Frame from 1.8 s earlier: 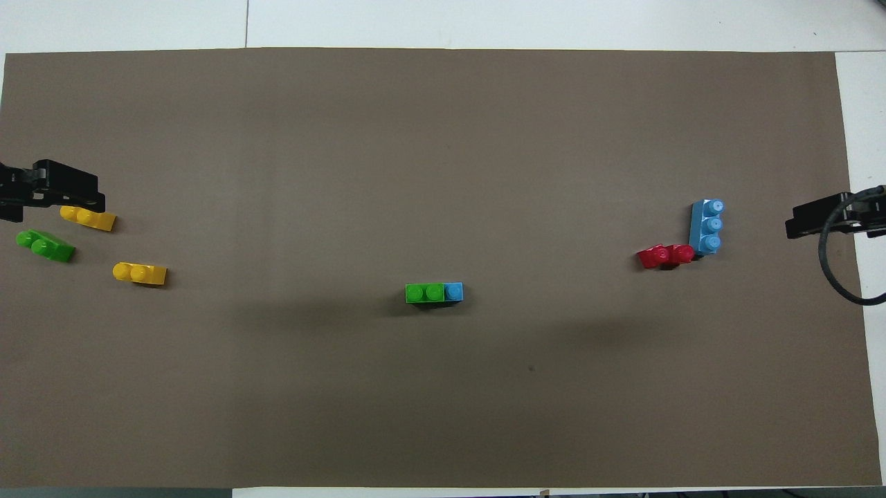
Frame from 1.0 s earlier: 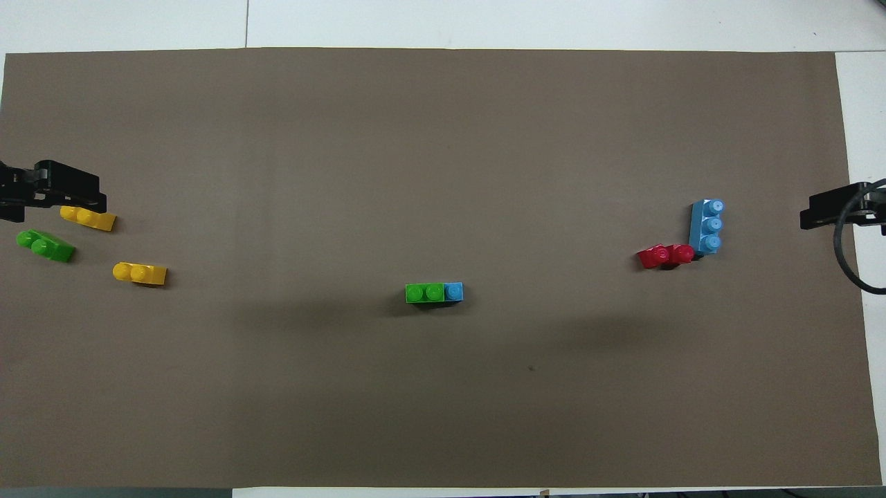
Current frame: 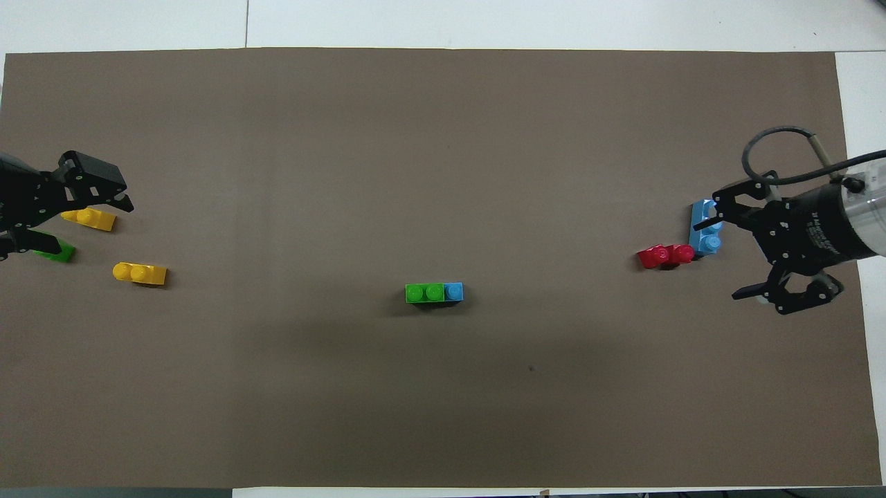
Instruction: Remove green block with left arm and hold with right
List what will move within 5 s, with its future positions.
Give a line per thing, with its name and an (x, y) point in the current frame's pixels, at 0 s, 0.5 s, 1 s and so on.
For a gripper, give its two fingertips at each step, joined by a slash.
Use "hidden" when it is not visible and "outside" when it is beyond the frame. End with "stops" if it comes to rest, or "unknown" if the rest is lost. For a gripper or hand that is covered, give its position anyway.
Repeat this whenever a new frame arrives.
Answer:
robot's left gripper: (121, 203)/(52, 242) (181, 214)/(124, 267) (238, 228)/(200, 294) (293, 237)/(281, 308) (343, 260)/(344, 328) (382, 268)/(389, 330) (400, 270)/(409, 327) (404, 267)/(415, 321) (404, 262)/(415, 314) stops
robot's right gripper: (739, 290)/(702, 228) (626, 297)/(609, 232) (557, 304)/(551, 244) (515, 321)/(509, 266) (499, 322)/(495, 266) (479, 327)/(476, 274) (471, 327)/(470, 276) (462, 325)/(462, 276) (456, 324)/(458, 276) (451, 321)/(452, 281) (449, 308)/(450, 290)

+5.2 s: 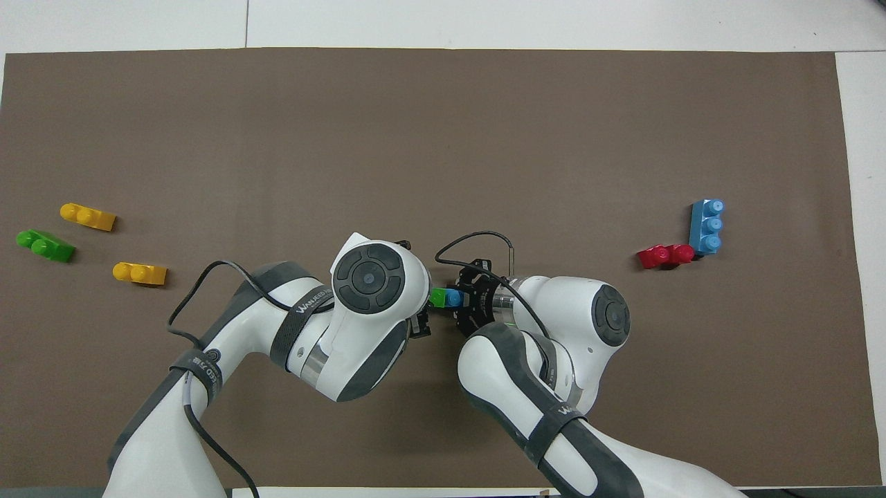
green block: (426, 297) (427, 294) (427, 291) (423, 290) (403, 283) (317, 248) (207, 231) (163, 224) (161, 214) (164, 209) (169, 212)
long blue block: (435, 297) (436, 295) (436, 293) (437, 290) (458, 278) (578, 236) (612, 212) (632, 206) stops
robot's left gripper: (408, 263)/(419, 312) (411, 271)/(419, 307) (415, 280)/(418, 300) (414, 278)/(416, 298) (393, 274)/(395, 295) (303, 231)/(301, 253) (194, 212)/(187, 233) (153, 208)/(145, 226) (158, 196)/(149, 214) (161, 192)/(151, 207) (165, 195)/(155, 210)
robot's right gripper: (449, 306)/(451, 288) (449, 305)/(450, 287) (449, 304)/(451, 286) (448, 302)/(450, 284) (462, 287)/(464, 269) (604, 246)/(601, 227) (630, 218)/(626, 200) (640, 214)/(637, 197) (647, 213)/(644, 195) (643, 213)/(641, 196) (649, 216)/(643, 172)

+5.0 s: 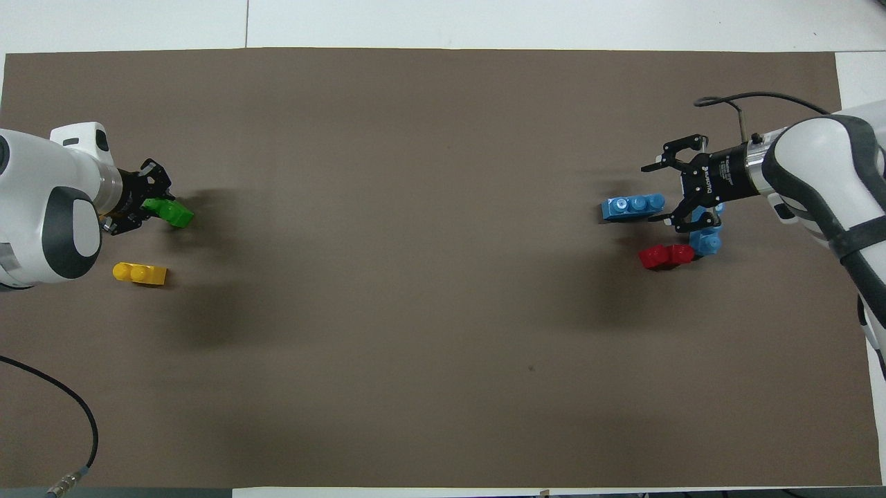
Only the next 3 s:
robot's left gripper: (165, 195)/(155, 210) (167, 194)/(155, 208) (167, 172)/(137, 208) (135, 160)/(88, 193) (84, 199)/(13, 220) (88, 235)/(9, 245) (84, 257)/(3, 268)
robot's right gripper: (648, 217)/(642, 174) (693, 213)/(676, 156) (780, 238)/(721, 206) (811, 230)/(736, 231) (827, 226)/(753, 229) (830, 226)/(754, 223) (832, 223)/(756, 220)

